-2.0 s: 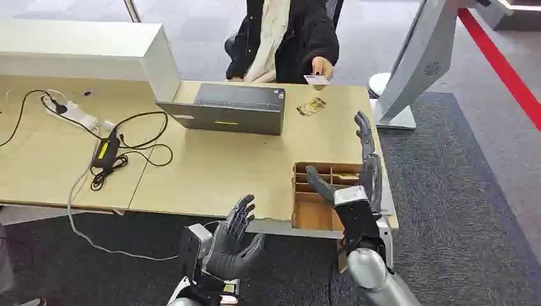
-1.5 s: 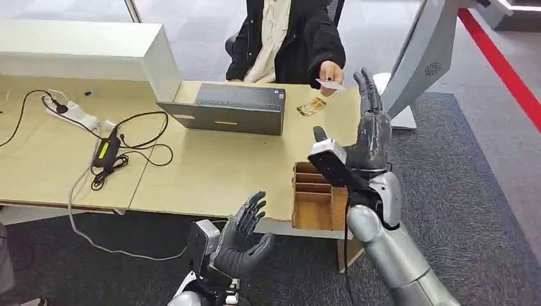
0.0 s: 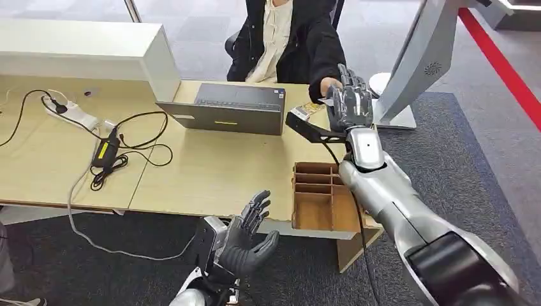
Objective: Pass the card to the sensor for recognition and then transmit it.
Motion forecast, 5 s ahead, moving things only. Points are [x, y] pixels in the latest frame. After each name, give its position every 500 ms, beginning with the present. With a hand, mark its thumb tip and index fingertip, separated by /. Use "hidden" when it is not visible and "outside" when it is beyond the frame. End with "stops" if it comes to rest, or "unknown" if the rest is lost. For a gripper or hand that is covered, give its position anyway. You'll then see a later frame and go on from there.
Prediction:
white ID card: [330, 101] [326, 103] [328, 106] [339, 109] [412, 134] [440, 140] [442, 158] [434, 183] [419, 202] [407, 200] [396, 196]
left robot hand: [276, 233]/[268, 193] [277, 237]/[269, 196] [277, 242]/[270, 201] [275, 247]/[268, 205] [260, 247]/[250, 208] [258, 247]/[249, 207] [262, 247]/[254, 208] [265, 249]/[258, 209] [268, 253]/[264, 211] [271, 256]/[268, 214] [272, 257]/[269, 214]
right robot hand: [331, 96]/[341, 66] [324, 99]/[333, 68] [326, 101]/[334, 71] [338, 103]/[348, 77] [413, 128]/[436, 106] [445, 134]/[474, 113] [444, 152]/[472, 134] [434, 177]/[457, 160] [421, 195]/[438, 177] [410, 192]/[426, 170] [399, 186]/[414, 167]
human hand on the left: outside outside outside [244, 81]/[239, 83] [245, 81]/[239, 83] [244, 79]/[237, 83] [254, 84]/[246, 91] [258, 86]/[251, 93] stops
human hand on the right: [330, 95]/[337, 99] [327, 86]/[334, 91] [327, 77]/[333, 87] [327, 86]/[333, 102] [326, 87]/[333, 107] [313, 97]/[318, 110] stops

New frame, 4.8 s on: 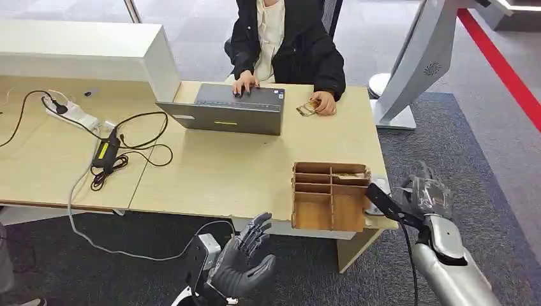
white ID card: [401, 195] [390, 196] [383, 197] [384, 198] [384, 197] [384, 184] [390, 164] [387, 142] [360, 117] [346, 111] [333, 98]
left robot hand: [272, 257]/[270, 215] [272, 256]/[269, 214] [272, 255]/[268, 213] [271, 254]/[267, 213] [271, 254]/[267, 213] [272, 256]/[269, 214] [273, 258]/[271, 214] [275, 258]/[273, 214] [281, 259]/[281, 214] stops
right robot hand: [405, 185]/[422, 163] [389, 187]/[403, 172] [380, 188]/[393, 176] [380, 187]/[393, 174] [380, 186]/[393, 173] [384, 176]/[396, 159] [390, 158]/[400, 136] [383, 134]/[393, 112] [356, 108]/[366, 82] [341, 109]/[343, 85] [339, 119]/[333, 93]
human hand on the right: [312, 100]/[317, 111] [312, 100]/[317, 111] [312, 100]/[317, 111] [312, 100]/[317, 111] [313, 101]/[317, 112] [322, 92]/[325, 108] [354, 74]/[357, 95] [369, 82]/[371, 105] [361, 84]/[358, 103] [350, 89]/[346, 106] [337, 85]/[336, 98]

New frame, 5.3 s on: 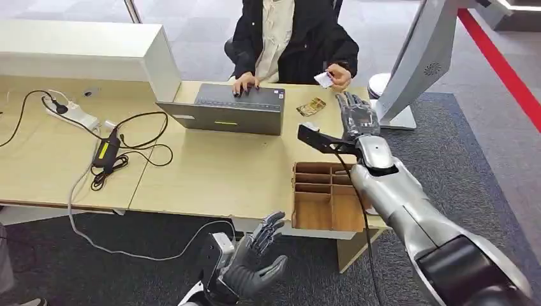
white ID card: [325, 79] [315, 103] [320, 101] [325, 100] [330, 98] [330, 100] [329, 99] [325, 100] [321, 102] [316, 102] [313, 102]
left robot hand: [284, 258]/[283, 214] [281, 253]/[277, 210] [280, 255]/[276, 212] [278, 257]/[276, 215] [277, 260]/[275, 217] [275, 256]/[272, 215] [273, 254]/[268, 214] [271, 254]/[265, 214] stops
right robot hand: [347, 125]/[337, 95] [323, 121]/[335, 66] [326, 142]/[335, 88] [330, 163]/[336, 111] [333, 184]/[336, 134] [327, 186]/[324, 136] [327, 185]/[319, 139] [331, 186]/[324, 140] [339, 185]/[334, 140] [343, 185]/[338, 139] [341, 178]/[337, 138]
human hand on the left: [258, 86]/[245, 90] [258, 87]/[246, 91] [253, 85]/[243, 88] [248, 83]/[241, 86] [243, 81]/[238, 83] [243, 81]/[238, 83] [243, 81]/[238, 83] [243, 81]/[238, 83] outside outside outside
human hand on the right: [328, 72]/[331, 82] [312, 98]/[320, 106] [316, 96]/[326, 103] [320, 93]/[332, 101] [324, 90]/[338, 98] [324, 91]/[339, 96] [323, 90]/[337, 96] [320, 91]/[333, 98] [315, 91]/[325, 100] [312, 90]/[320, 101] [311, 91]/[318, 101]

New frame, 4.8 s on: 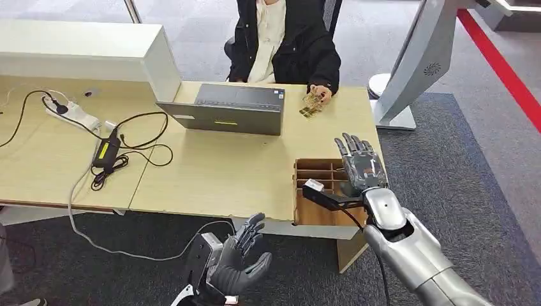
right robot hand: [342, 185]/[336, 139] [340, 168]/[339, 136] [337, 156]/[339, 133] [336, 156]/[338, 130] [336, 163]/[335, 126] [336, 169]/[333, 123] [343, 181]/[338, 133] [348, 185]/[343, 139] [349, 184]/[345, 140] [351, 177]/[349, 139] [354, 165]/[356, 136]
human hand on the right: [312, 90]/[320, 100] [309, 94]/[317, 104] [307, 97]/[316, 107] [307, 98]/[316, 108] [308, 97]/[318, 107] [308, 96]/[319, 106] [306, 98]/[317, 108] stops

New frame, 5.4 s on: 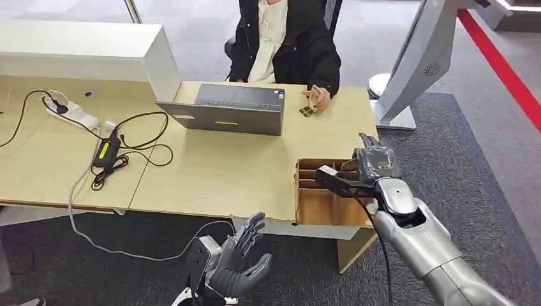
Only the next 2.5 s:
white ID card: [314, 99] [308, 108] stops
gold card: [352, 165] [363, 137] [366, 111] [355, 97] [344, 85] [336, 83]
left robot hand: [268, 255]/[263, 215] [274, 258]/[271, 215] [279, 258]/[277, 214] [288, 257]/[287, 213] [294, 257]/[294, 213] [292, 259]/[292, 215]
right robot hand: [356, 156]/[362, 134] [369, 123]/[379, 96] [373, 93]/[386, 63] [364, 83]/[377, 54] [355, 79]/[368, 47] [343, 97]/[357, 47]
human hand on the right: [303, 93]/[316, 105] [300, 102]/[316, 112] [329, 57]/[347, 85] [333, 67]/[347, 85] [335, 74]/[345, 85] [332, 68]/[335, 81]

